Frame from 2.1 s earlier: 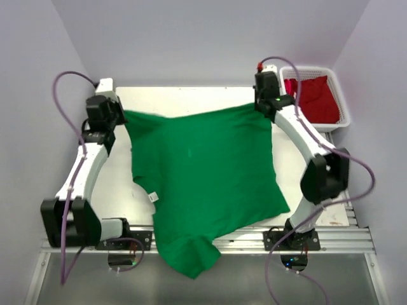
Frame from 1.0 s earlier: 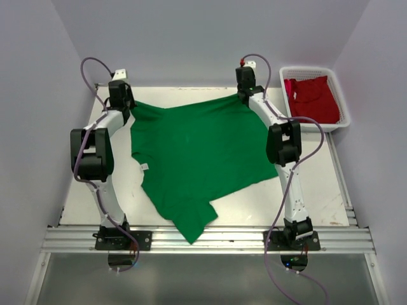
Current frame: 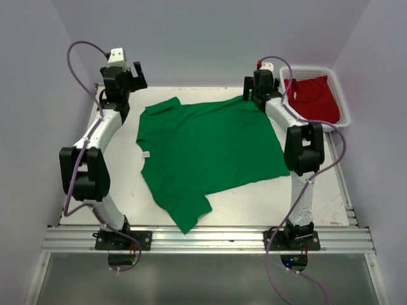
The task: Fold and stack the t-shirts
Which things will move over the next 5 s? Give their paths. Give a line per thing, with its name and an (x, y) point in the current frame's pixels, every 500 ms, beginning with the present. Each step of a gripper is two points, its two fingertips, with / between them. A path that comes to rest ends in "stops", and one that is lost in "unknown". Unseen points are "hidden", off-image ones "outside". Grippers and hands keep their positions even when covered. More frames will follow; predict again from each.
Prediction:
robot's left gripper: (122, 79)/(143, 75) (168, 140)/(168, 140) (186, 183)/(190, 183) (178, 226)/(194, 228) (176, 231)/(192, 233) (183, 230)/(189, 231) (186, 227)/(186, 227) (181, 206)/(181, 206) (169, 180)/(169, 180) (166, 176)/(166, 176) (164, 175)/(164, 175)
robot's right gripper: (249, 95)/(269, 96) (263, 120)/(263, 120) (272, 145)/(279, 146) (274, 152)/(287, 155) (274, 153)/(287, 156) (276, 153)/(286, 155) (276, 154)/(285, 156) (276, 158)/(289, 161) (280, 166)/(292, 171) (285, 167)/(293, 173) (286, 169)/(292, 173)

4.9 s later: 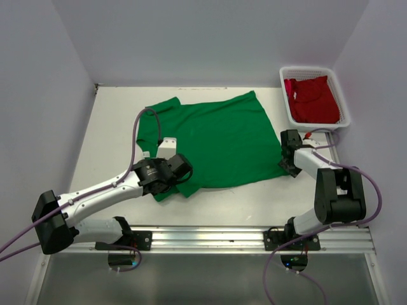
robot's left gripper: (164, 175)/(164, 175) (163, 174)/(163, 174) (158, 170)/(158, 170) (149, 164)/(149, 164) (156, 143)/(156, 143) (153, 139)/(153, 139) (152, 141)/(152, 141) (147, 140)/(147, 140) (150, 141)/(150, 141) (136, 132)/(158, 130) (152, 136)/(169, 133)
robot's right gripper: (286, 169)/(293, 174) (286, 170)/(286, 170) (288, 173)/(288, 173) (289, 170)/(289, 170) (287, 157)/(287, 157) (283, 146)/(283, 146) (278, 140)/(278, 140) (276, 141)/(276, 141) (275, 140)/(275, 140) (265, 132)/(281, 140) (271, 125)/(271, 125)

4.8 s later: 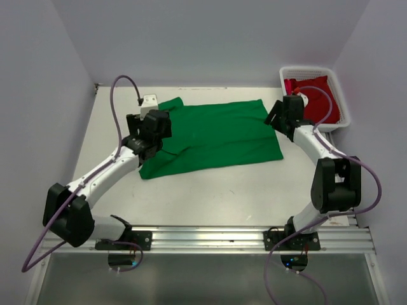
green t-shirt: (207, 136) (207, 136) (207, 135) (207, 137) (209, 145) stops
robot's left gripper: (138, 129)/(161, 126) (178, 163)/(179, 163) (177, 164)/(177, 164) (162, 169)/(162, 169) (155, 181)/(155, 181) (163, 164)/(164, 164) (171, 148)/(182, 143) (175, 151)/(183, 145) (174, 157)/(180, 151) (174, 160)/(179, 156) (177, 153)/(177, 153)
robot's right gripper: (268, 121)/(280, 128) (266, 144)/(266, 144) (264, 150)/(264, 150) (261, 158)/(261, 158) (265, 174)/(265, 174) (244, 150)/(251, 150) (240, 159)/(250, 158) (242, 159)/(253, 158) (244, 160)/(254, 160) stops

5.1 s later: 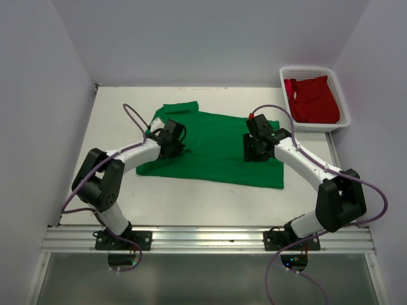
robot's left gripper: (180, 150)/(180, 150) (190, 138)/(190, 138) (193, 129)/(193, 129) (198, 128)/(198, 128) (203, 128)/(204, 128) (182, 119)/(202, 120) (165, 117)/(173, 115) (172, 121)/(175, 120) (173, 125)/(176, 124) (175, 124)/(175, 124) (177, 119)/(177, 119)

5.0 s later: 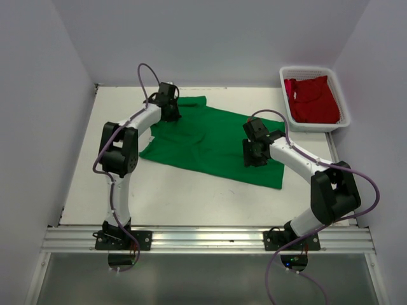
green t-shirt: (212, 141) (213, 141) (213, 141) (213, 141) (212, 144) (208, 156) (203, 175) stops
robot's left gripper: (177, 119)/(177, 119) (177, 113)/(177, 113) (167, 118)/(185, 115) (183, 126)/(183, 126) (180, 141)/(180, 141) (166, 168)/(166, 168) (163, 187)/(163, 187) (150, 138)/(167, 133) (141, 129)/(154, 126) (138, 137)/(147, 134) (144, 139)/(149, 137)
robot's right gripper: (247, 165)/(255, 165) (247, 165)/(255, 165) (247, 165)/(255, 165) (256, 165)/(256, 165) (269, 166)/(269, 166) (267, 169)/(267, 169) (262, 189)/(262, 189) (257, 156)/(261, 157) (258, 159)/(264, 160) (259, 161)/(264, 162) (259, 162)/(264, 163)

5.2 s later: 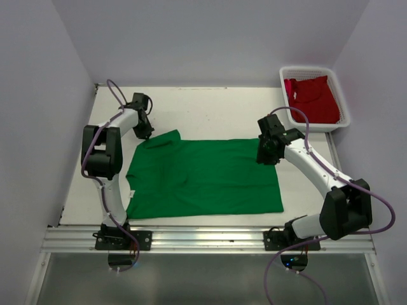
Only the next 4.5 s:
robot's left gripper: (147, 138)/(148, 138) (147, 137)/(147, 137) (145, 133)/(147, 132) (145, 133)/(147, 132) (143, 134)/(149, 132) (144, 136)/(144, 136) (144, 133)/(144, 133) (145, 129)/(145, 129) stops
robot's right gripper: (260, 162)/(264, 163) (260, 162)/(265, 163) (260, 163)/(264, 163) (260, 162)/(264, 163) (260, 163)/(264, 164) (260, 163)/(264, 164) (263, 161)/(274, 163) (264, 138)/(271, 140) stops

